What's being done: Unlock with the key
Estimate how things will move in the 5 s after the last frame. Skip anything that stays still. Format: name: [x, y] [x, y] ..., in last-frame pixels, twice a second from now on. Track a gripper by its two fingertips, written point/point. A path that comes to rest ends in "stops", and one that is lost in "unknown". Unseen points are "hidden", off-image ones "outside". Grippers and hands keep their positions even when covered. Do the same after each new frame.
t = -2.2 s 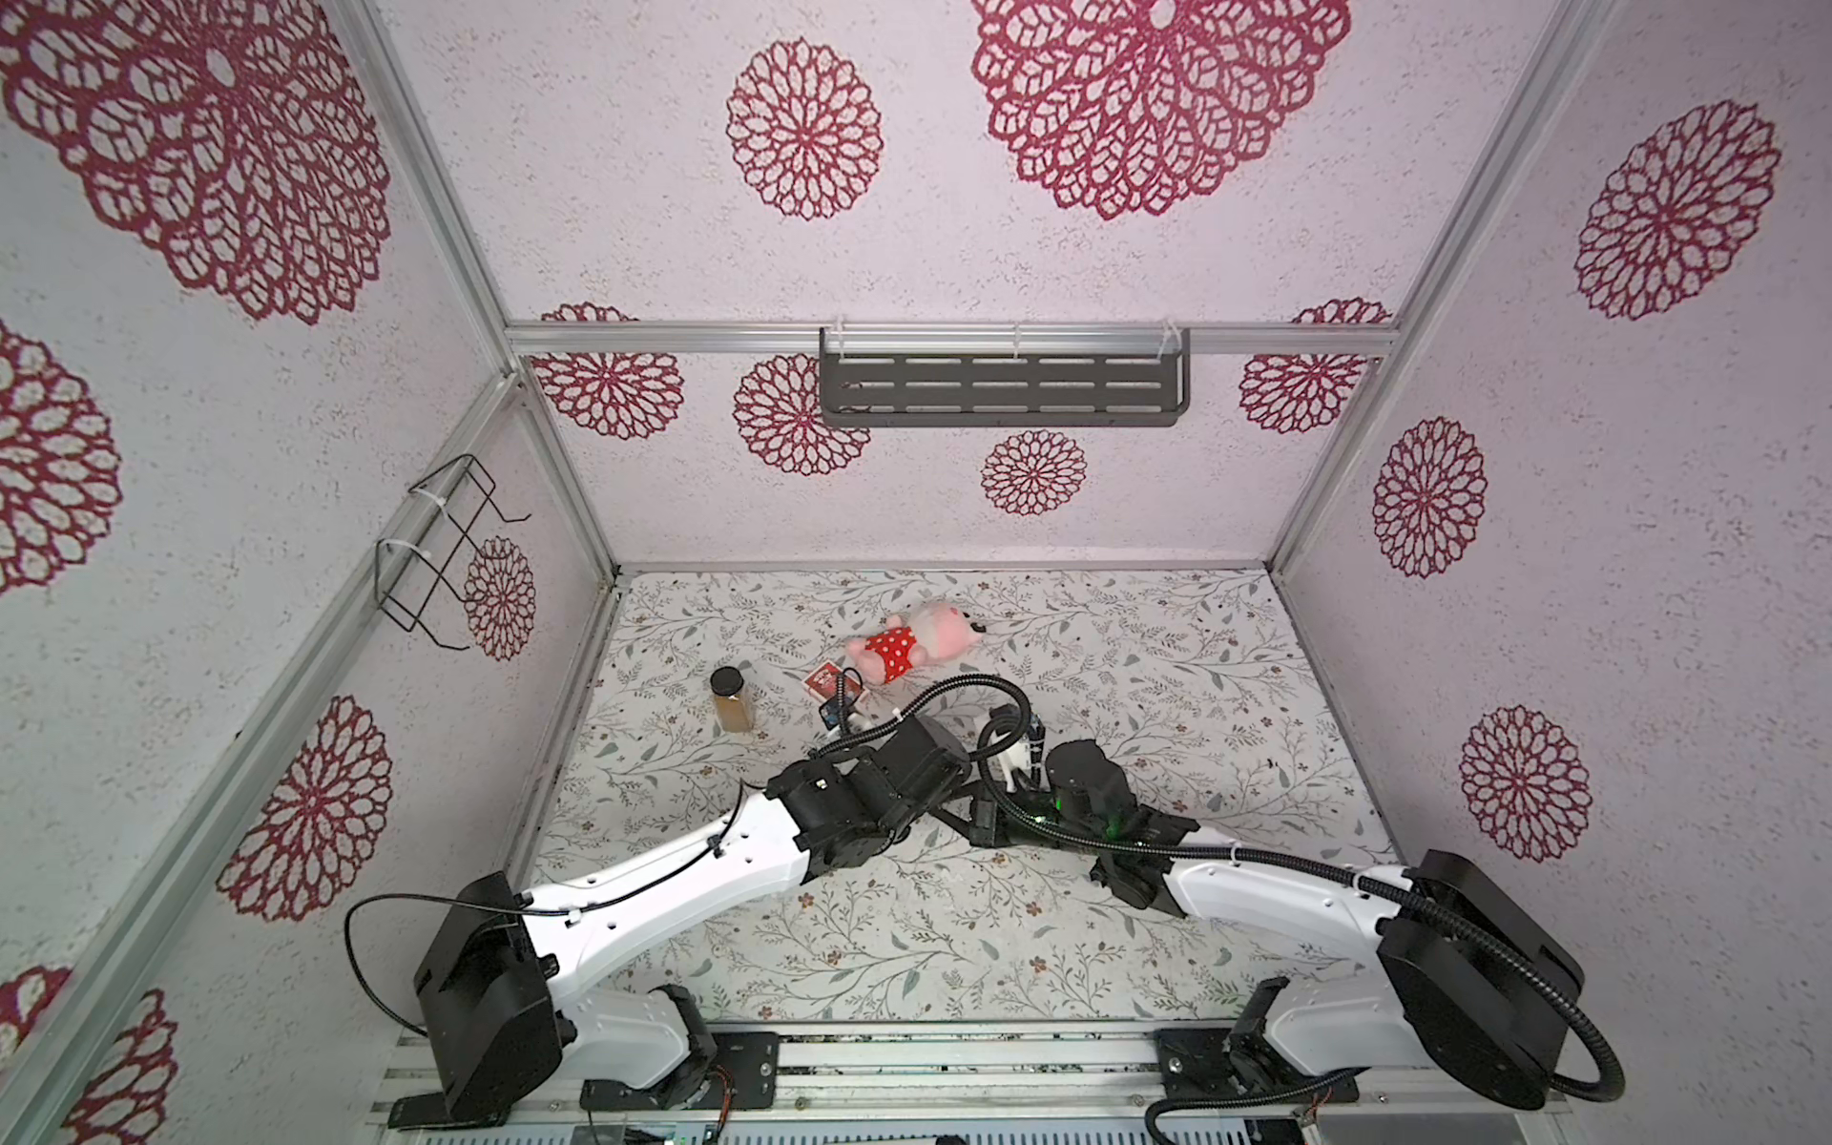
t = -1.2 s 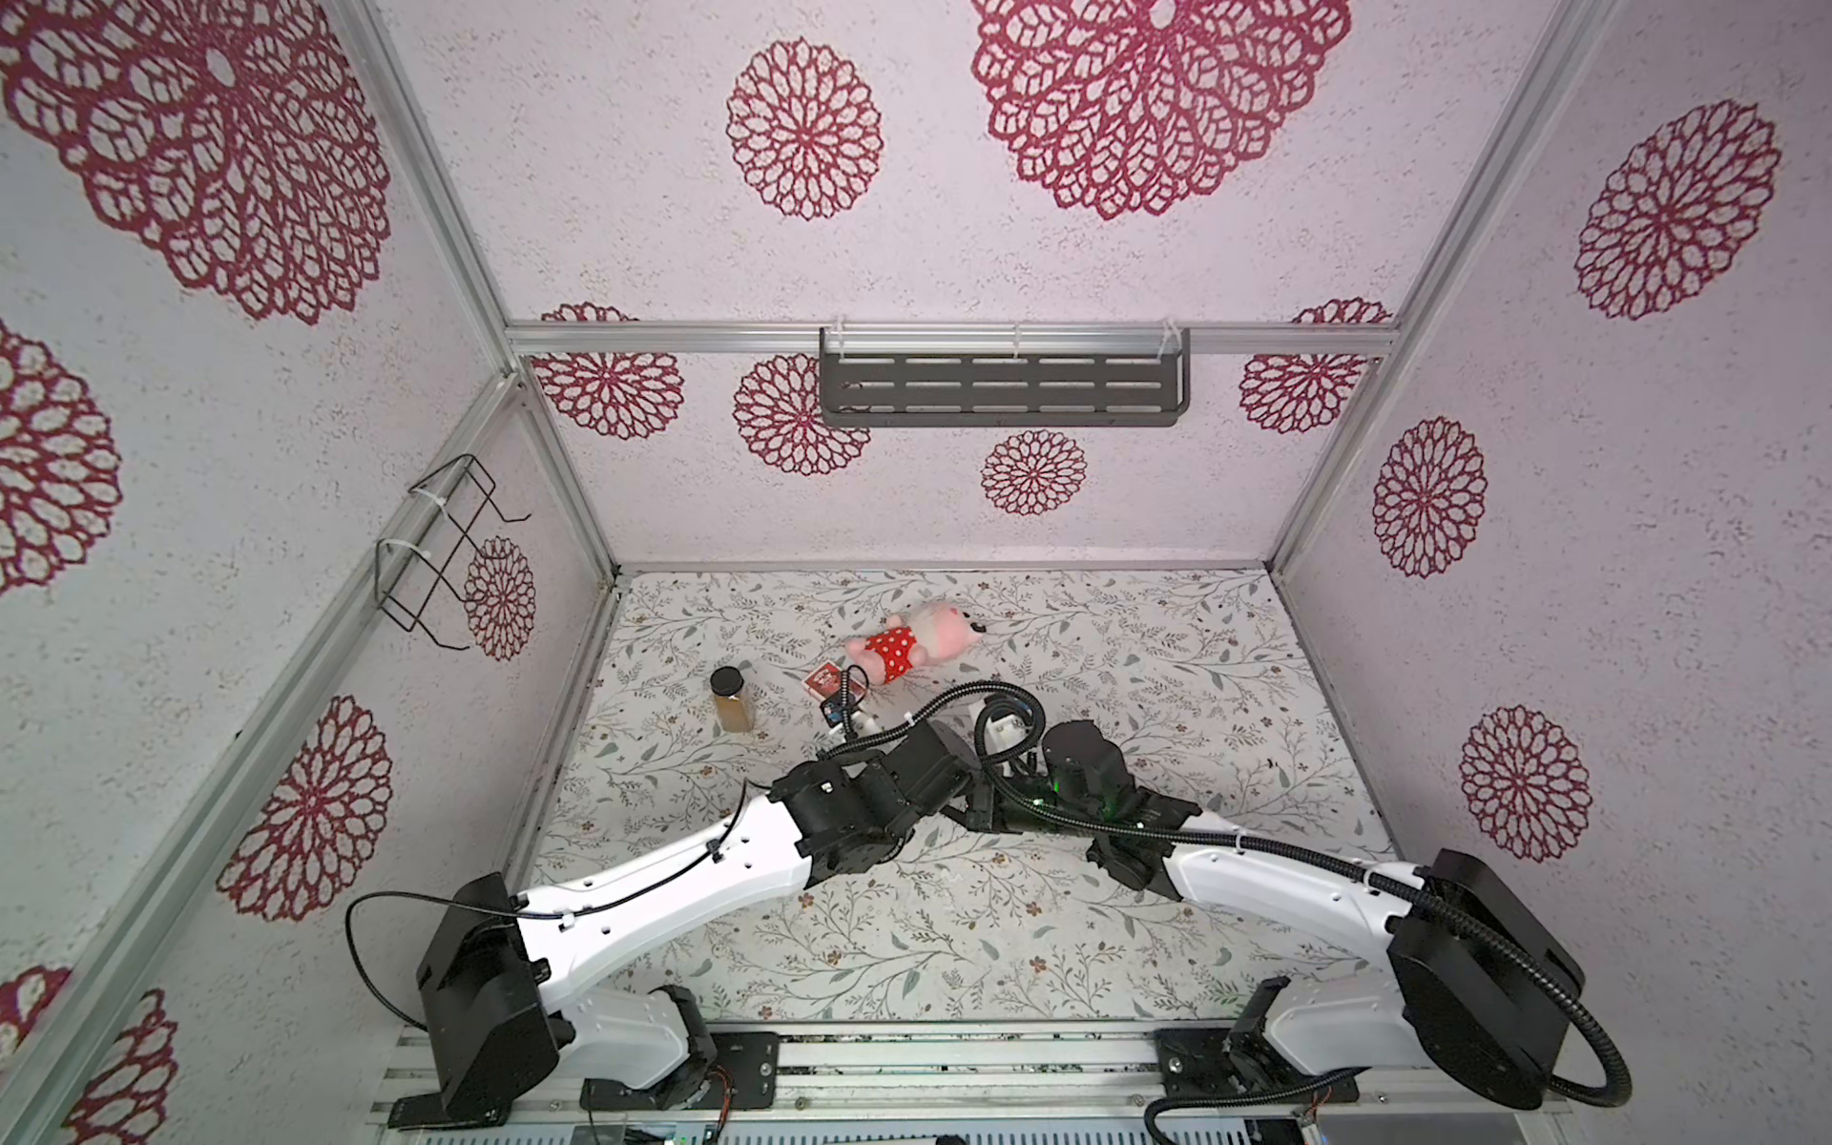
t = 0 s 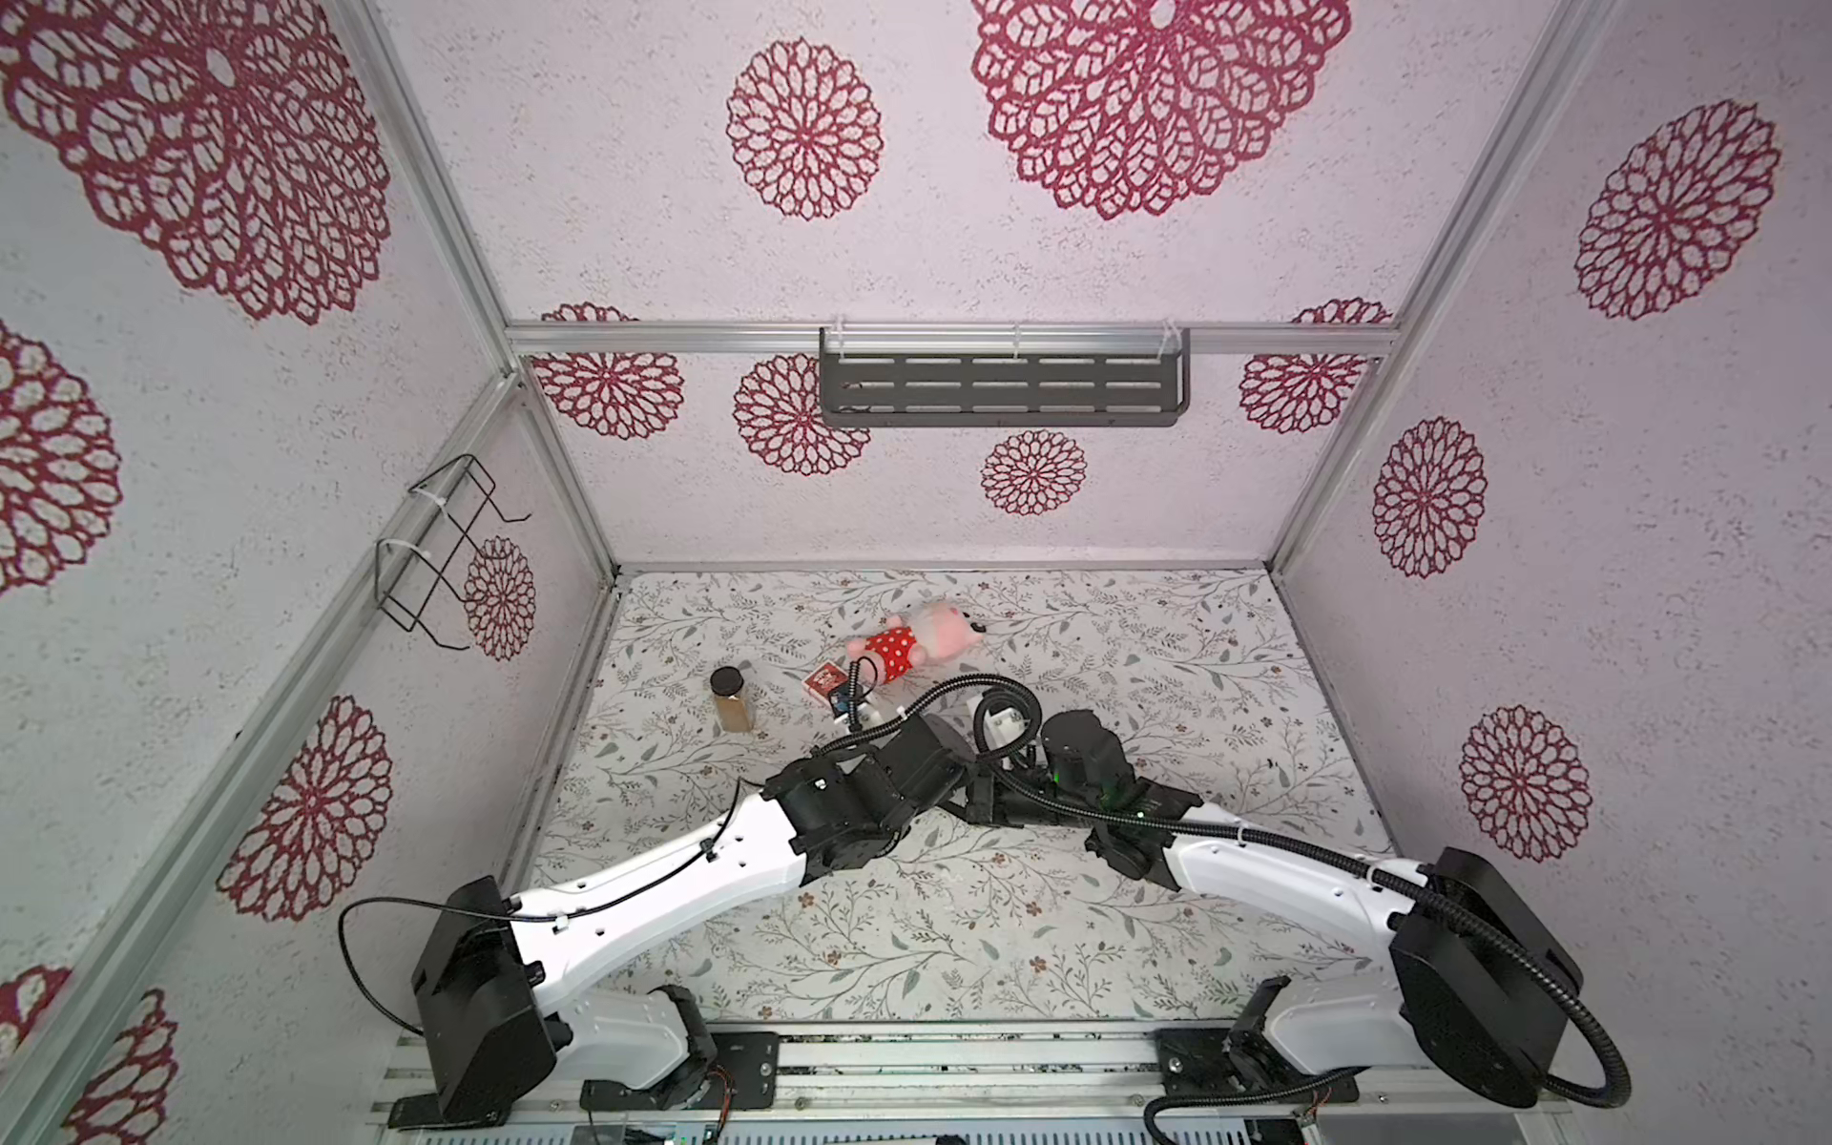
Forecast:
small silver key: hidden hidden [936, 804] [927, 857] hidden hidden hidden hidden hidden hidden [973, 799]
robot's left gripper: [908, 772]/[928, 761] [894, 758]/[912, 746] [880, 749]/[897, 736] [841, 798]/[858, 784] [819, 832]/[836, 818] [843, 825]/[859, 811] [865, 829]/[880, 816] [892, 821]/[907, 809] [903, 825]/[919, 814] [908, 823]/[928, 812] [901, 797]/[932, 778]
robot's right gripper: [923, 789]/[924, 789] [923, 790]/[927, 791] [938, 803]/[941, 803] [931, 865]/[949, 861] [916, 891]/[943, 884] [913, 900]/[937, 897] [926, 896]/[934, 896] [948, 896]/[950, 896] [972, 884]/[974, 884] [981, 864]/[983, 865] [983, 833]/[985, 833]

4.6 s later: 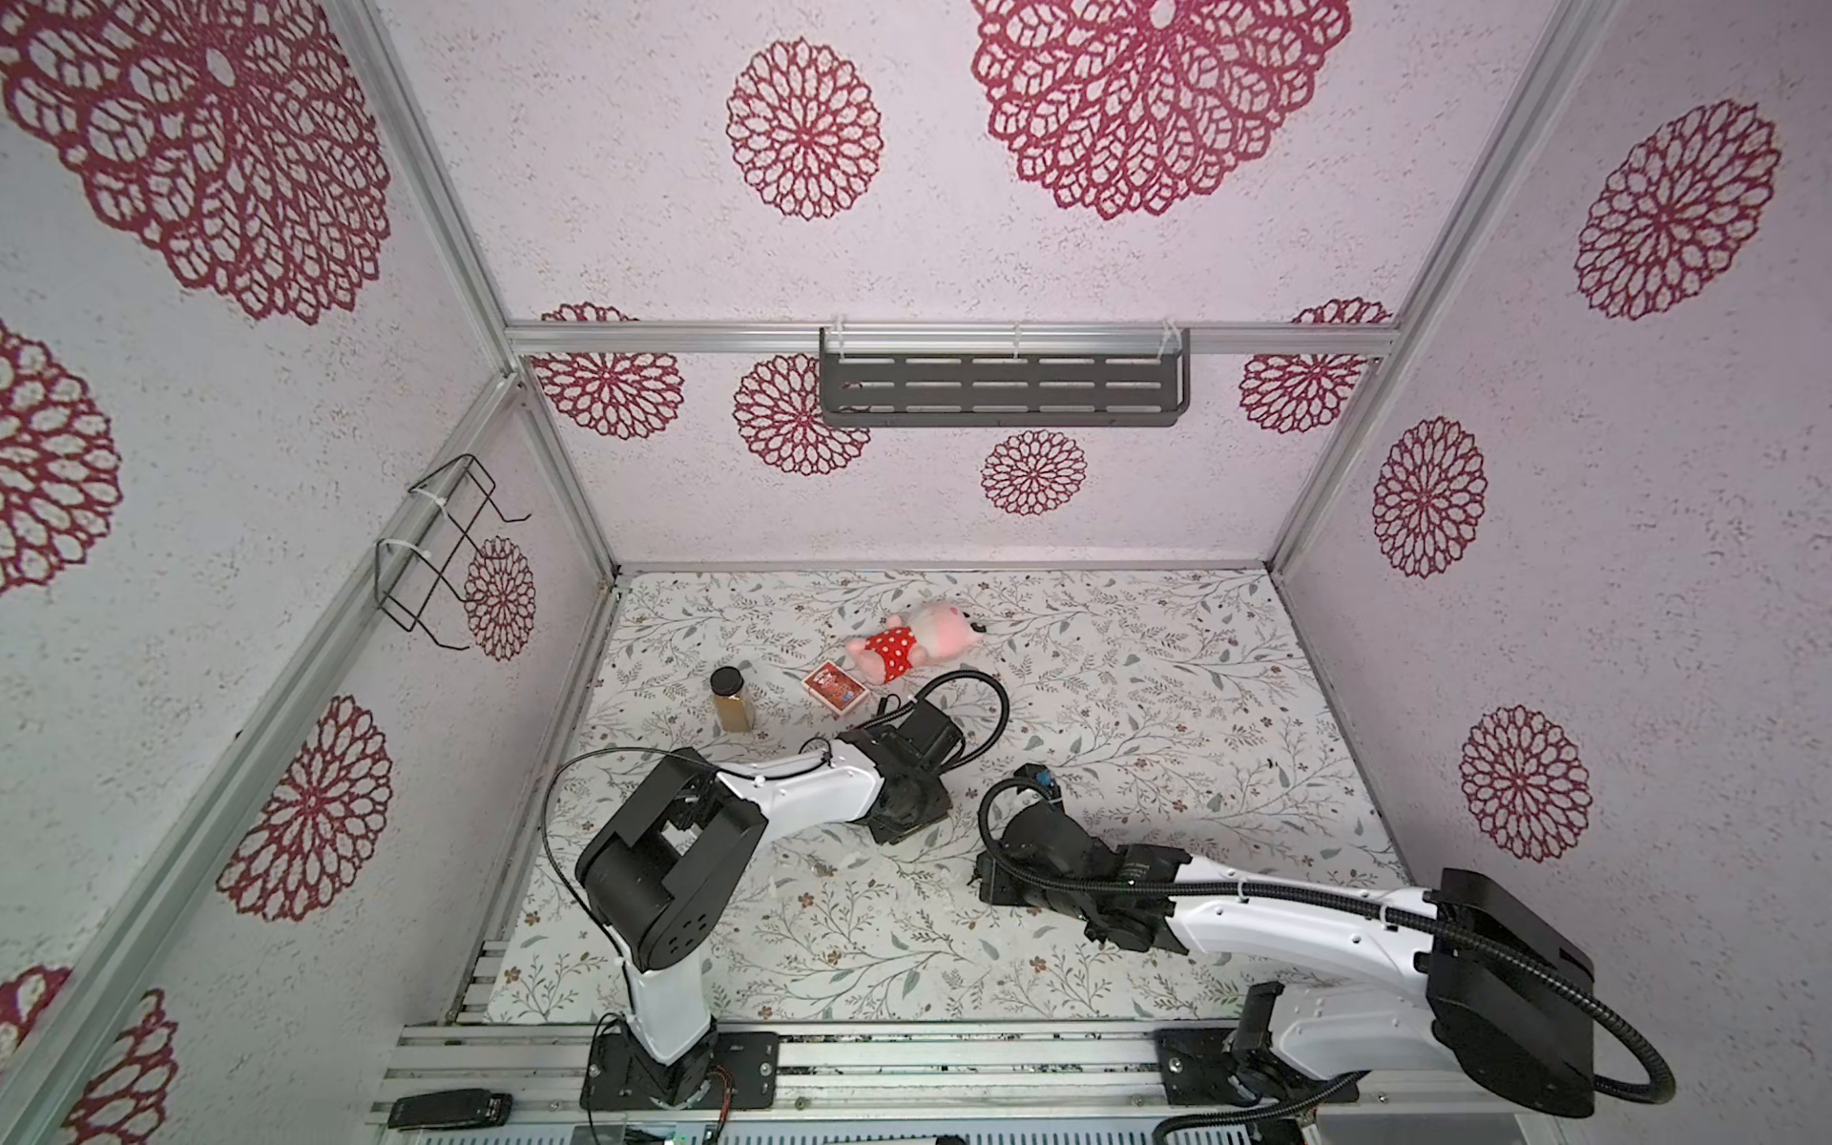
small silver key: hidden [973, 799] [960, 776] [956, 765] [958, 760] [961, 757] [965, 754] [974, 749] [992, 739] [979, 724] [965, 707]
robot's left gripper: [908, 824]/[932, 811] [897, 785]/[927, 764] [915, 779]/[942, 765] [943, 779]/[965, 771] [946, 778]/[966, 772] [952, 779]/[968, 775] [963, 781]/[971, 779] [967, 772]/[970, 773] [943, 734]/[947, 736] [947, 713]/[949, 715] [957, 713]/[959, 716]
robot's right gripper: [981, 861]/[982, 861] [982, 818]/[983, 818] [966, 776]/[968, 776] [962, 767]/[964, 766] [968, 760]/[969, 759] [970, 755]/[972, 755] [968, 756]/[970, 756] [974, 752]/[975, 752] [1007, 728]/[1027, 733] [987, 726]/[1008, 739] [974, 706]/[992, 720]

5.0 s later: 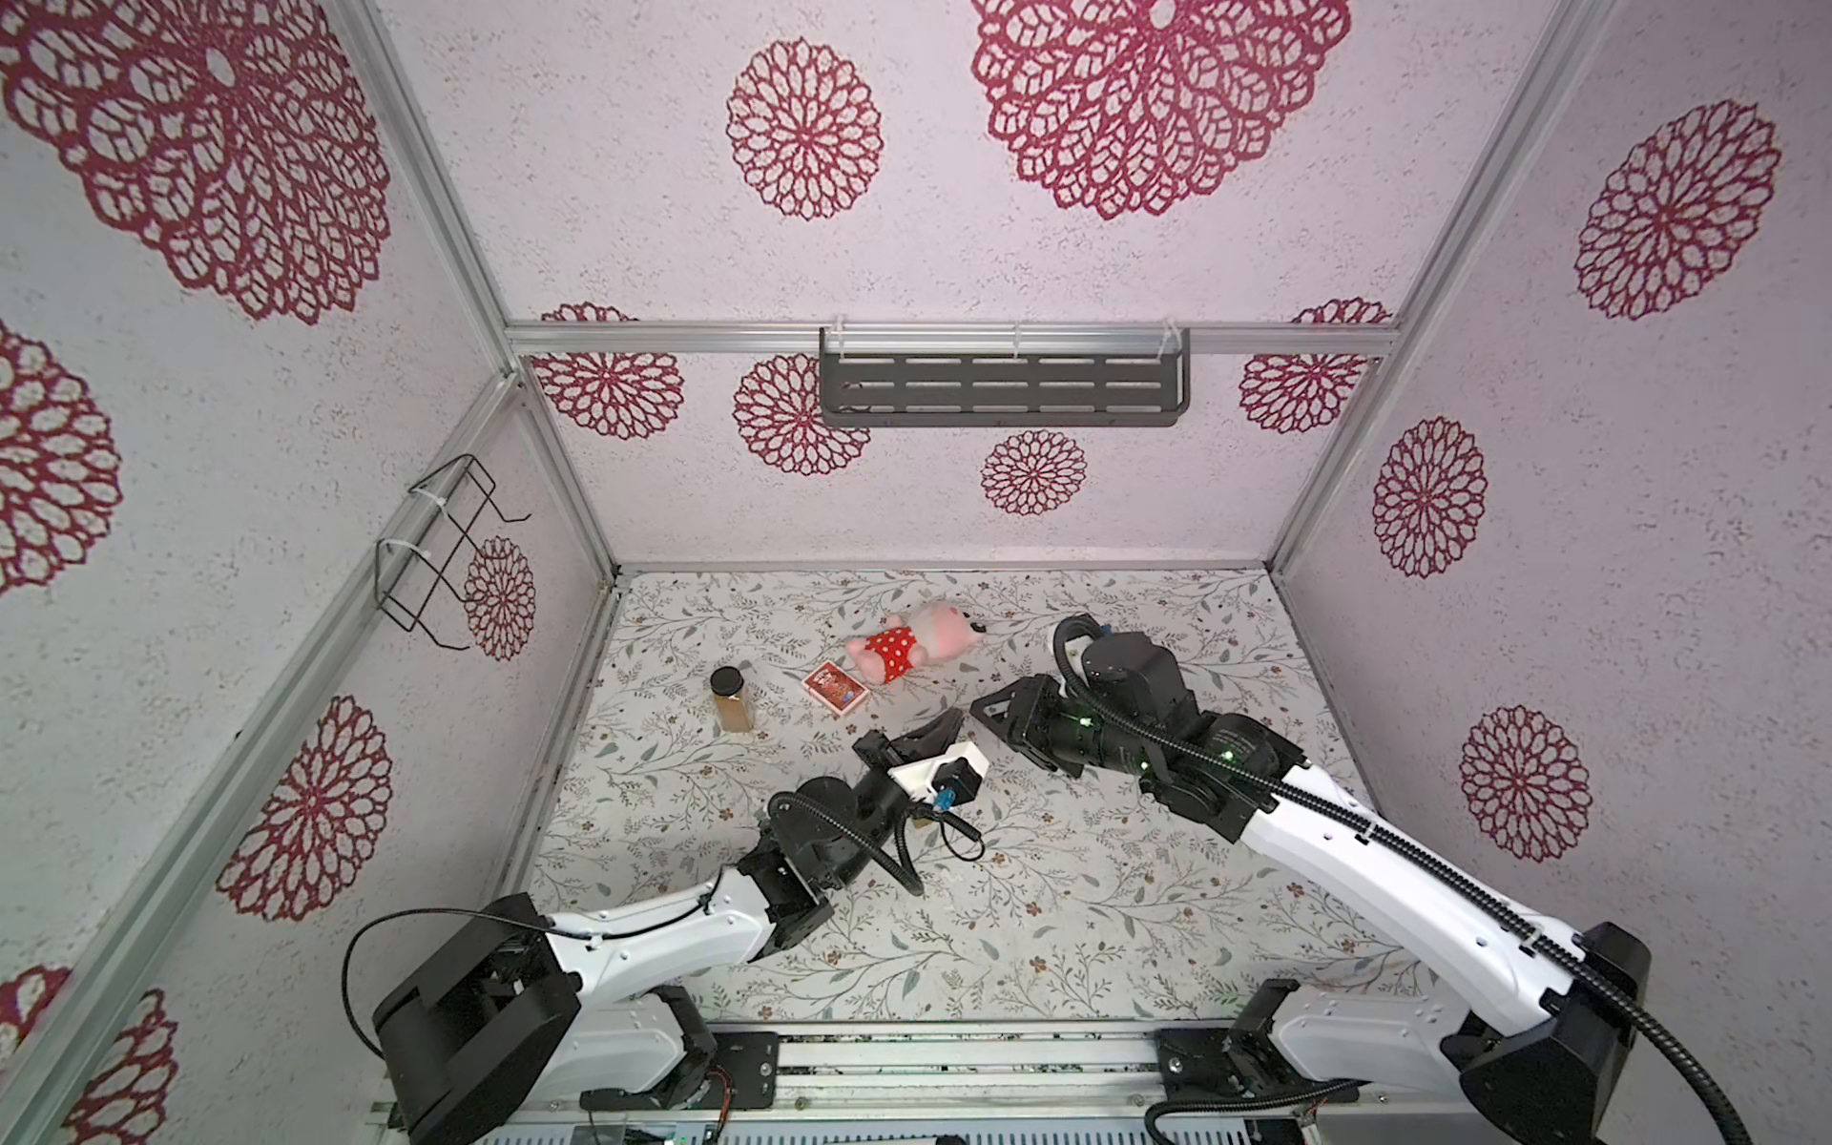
small silver key: [965, 707] [962, 704] [962, 703] [962, 702] [962, 700] [965, 695] [967, 688] [993, 668] stops
robot's left gripper: [957, 713]/[959, 716] [957, 710]/[960, 713] [959, 711]/[961, 714] [965, 708]/[967, 711] [966, 702]/[969, 705] [965, 701]/[967, 703] [959, 679]/[982, 708] [919, 682]/[965, 723] [928, 667]/[949, 664] [945, 673]/[958, 664] [956, 672]/[964, 666]
robot's right gripper: [974, 706]/[992, 720] [967, 707]/[981, 718] [976, 697]/[990, 709] [971, 700]/[982, 710] [969, 700]/[976, 706] [972, 698]/[973, 700] [974, 690]/[975, 691] [1003, 671]/[1004, 672] [991, 692]/[991, 692] stops

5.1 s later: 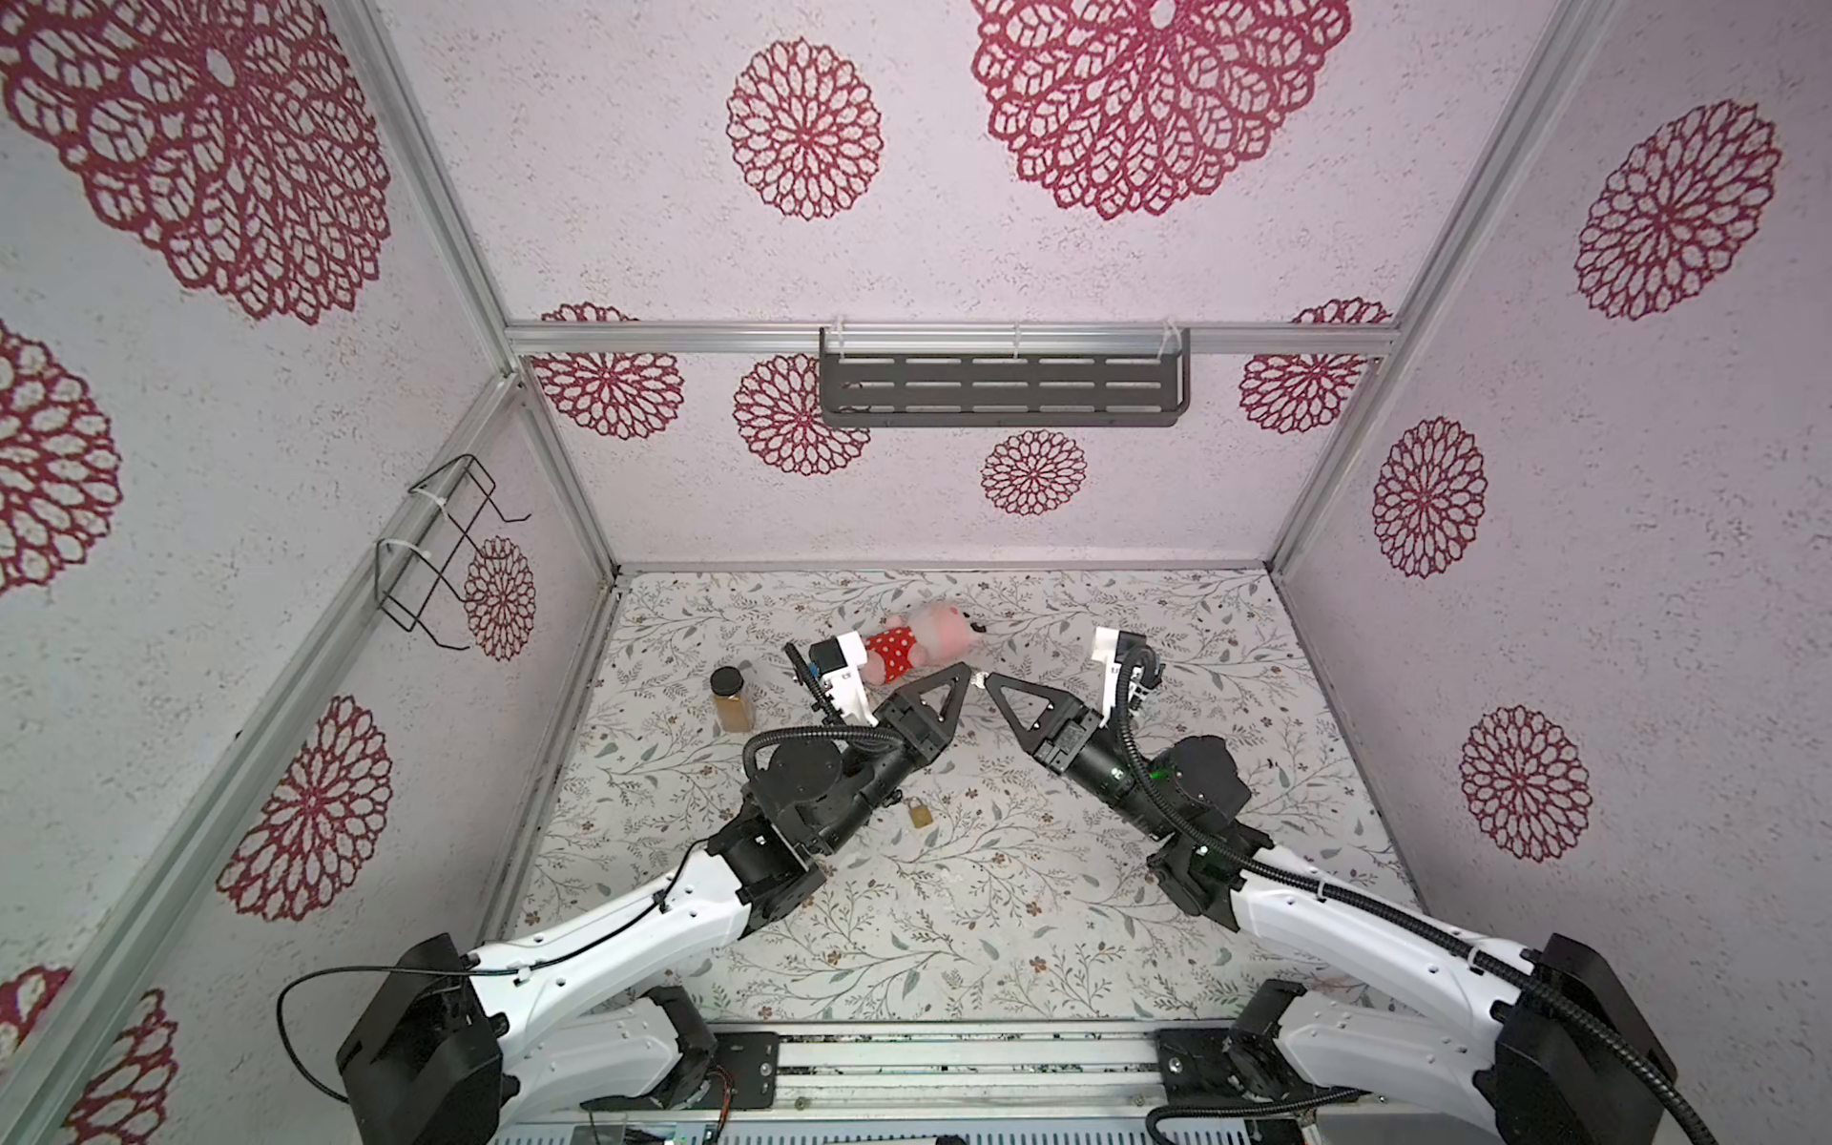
small silver key: [979, 676] [981, 676] [989, 681] [980, 704] [987, 720] [993, 724] [996, 722] [1010, 735] [1034, 778] [1047, 816] [1047, 821]
robot's left gripper: [959, 673]/[966, 668] [966, 666]/[967, 665] [958, 680]/[960, 679] [958, 698]/[961, 699] [986, 707]/[988, 708] [994, 707]/[997, 708] [1000, 702]/[1002, 703] [979, 686]/[1008, 696] [899, 746]/[944, 735] [895, 791]/[943, 775] [901, 813]/[948, 801]
robot's right gripper: [987, 680]/[987, 680] [987, 678]/[987, 678] [1003, 685]/[1008, 688] [990, 706]/[1004, 704] [997, 728]/[999, 723] [998, 733]/[998, 730] [1002, 727]/[1002, 727] [1015, 741]/[1015, 741] [1041, 794]/[1042, 794] [1055, 828]/[1057, 829] [1052, 832]/[1053, 833]

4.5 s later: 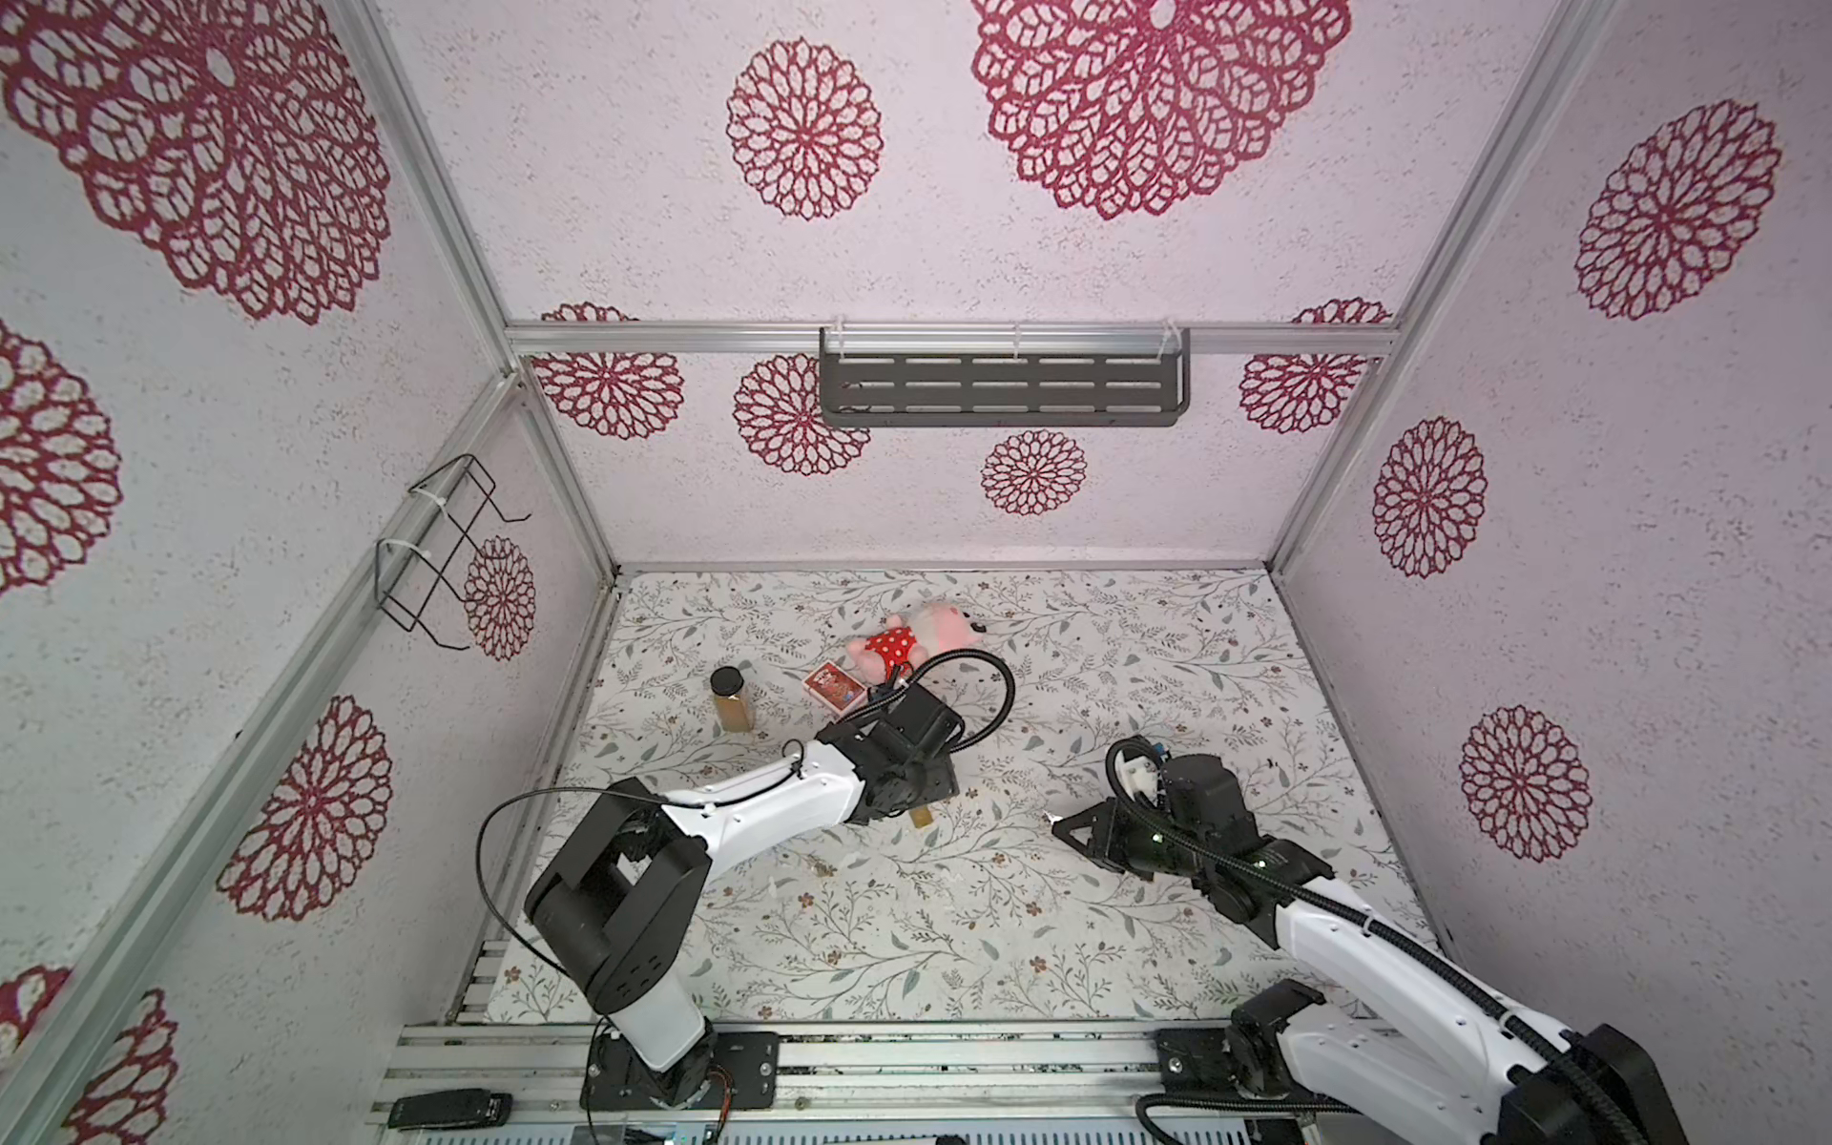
small silver key: [1048, 819] [1047, 821] [1046, 823] [1043, 824] [1039, 820] [1025, 813] [982, 801] [959, 790] hidden hidden hidden
robot's left gripper: [897, 790]/[944, 775] [901, 815]/[948, 802] [904, 819]/[941, 810] [907, 819]/[936, 812] [910, 818]/[929, 813] [927, 786]/[946, 779] [939, 767]/[956, 755] stops
robot's right gripper: [1055, 829]/[1057, 830] [1052, 832]/[1053, 833] [1052, 832]/[1054, 833] [1051, 831]/[1052, 832] [1045, 825]/[1047, 826] [1028, 828]/[1030, 828] [978, 820]/[980, 820] [967, 801]/[969, 802] stops

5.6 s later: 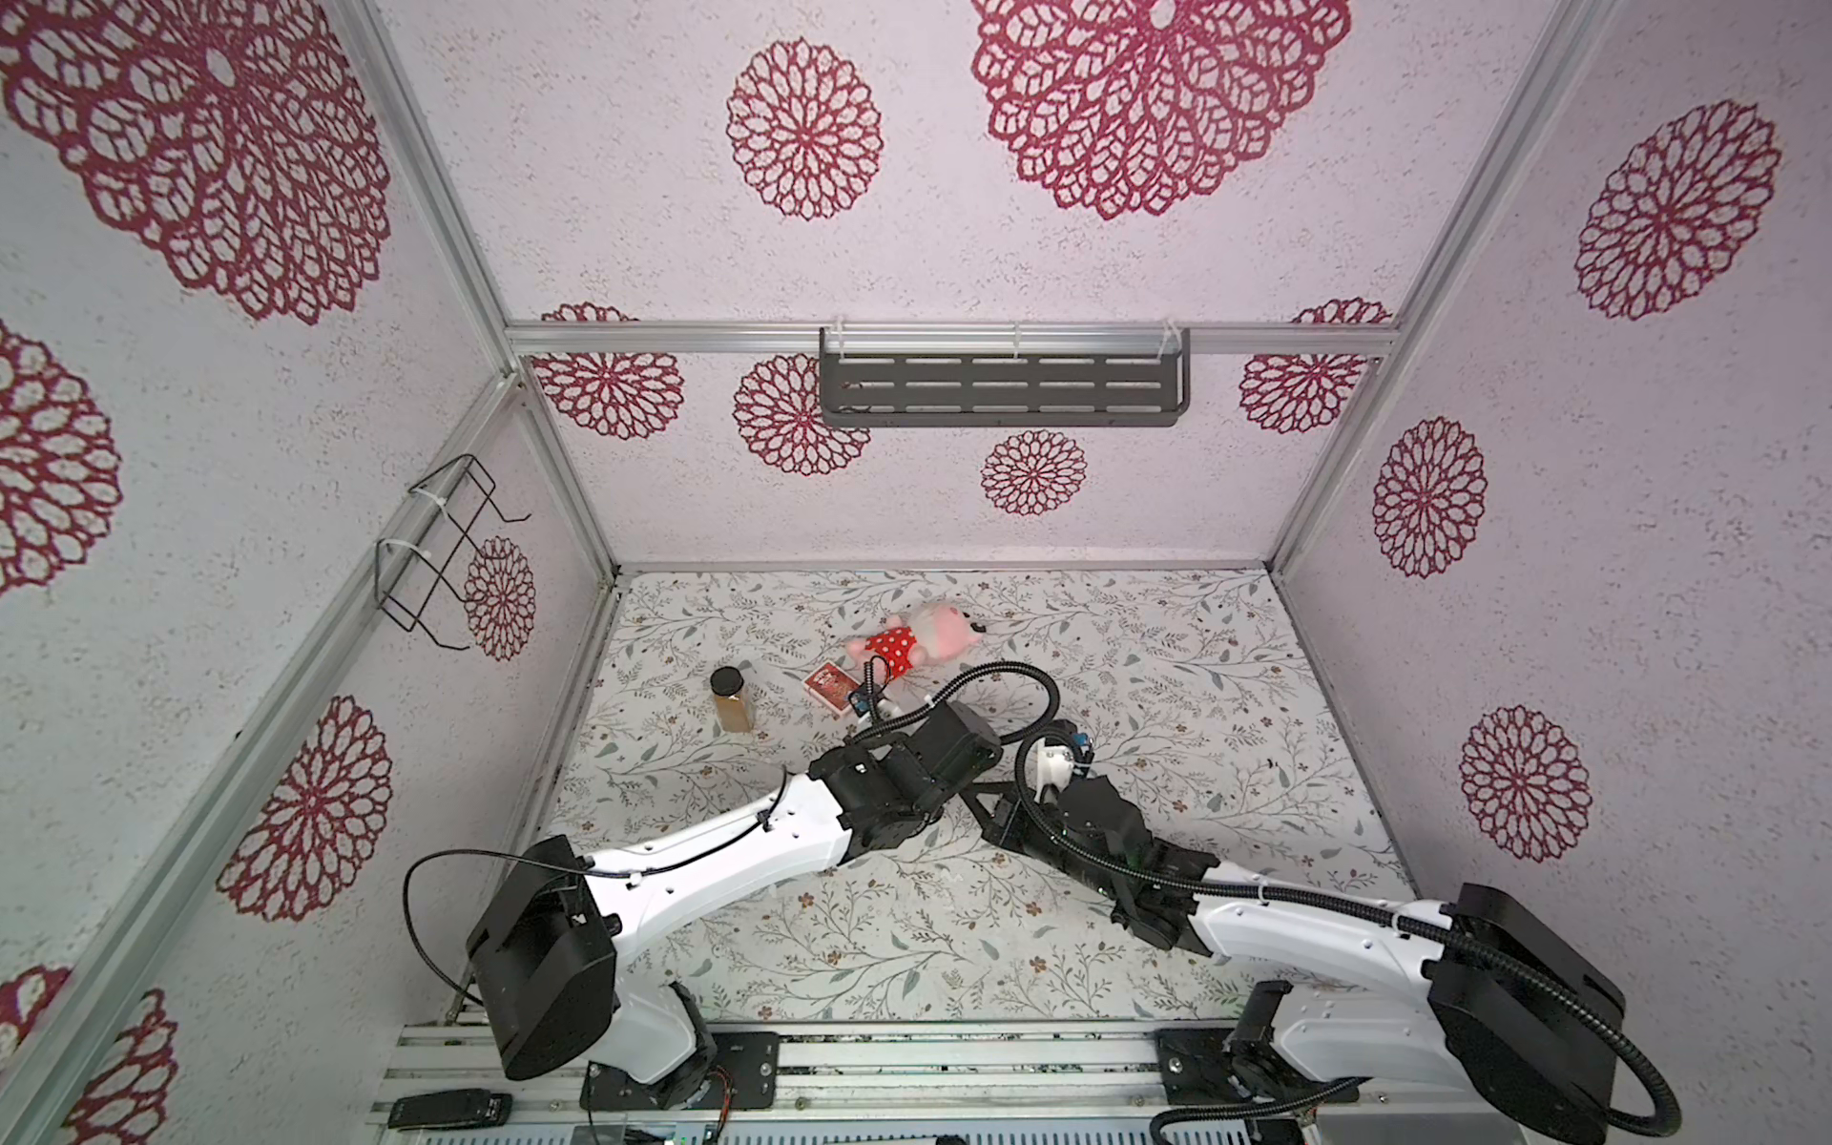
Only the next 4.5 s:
brass padlock: hidden hidden hidden hidden hidden hidden [896, 739] [930, 750] [942, 757] [949, 761]
robot's left gripper: [937, 762]/[953, 749] [939, 760]/[955, 747] [945, 759]/[961, 747] [942, 755]/[959, 742] [936, 745]/[951, 732] [932, 744]/[948, 732] [889, 749]/[907, 746] [921, 755]/[940, 760] stops
robot's right gripper: [964, 787]/[965, 788] [960, 784]/[961, 785] [960, 773]/[961, 773] [956, 767]/[957, 768] [946, 761]/[947, 762] [945, 761]/[947, 763] [972, 733]/[996, 740] [938, 723]/[976, 720] [942, 726]/[985, 718] [966, 736]/[1010, 724]

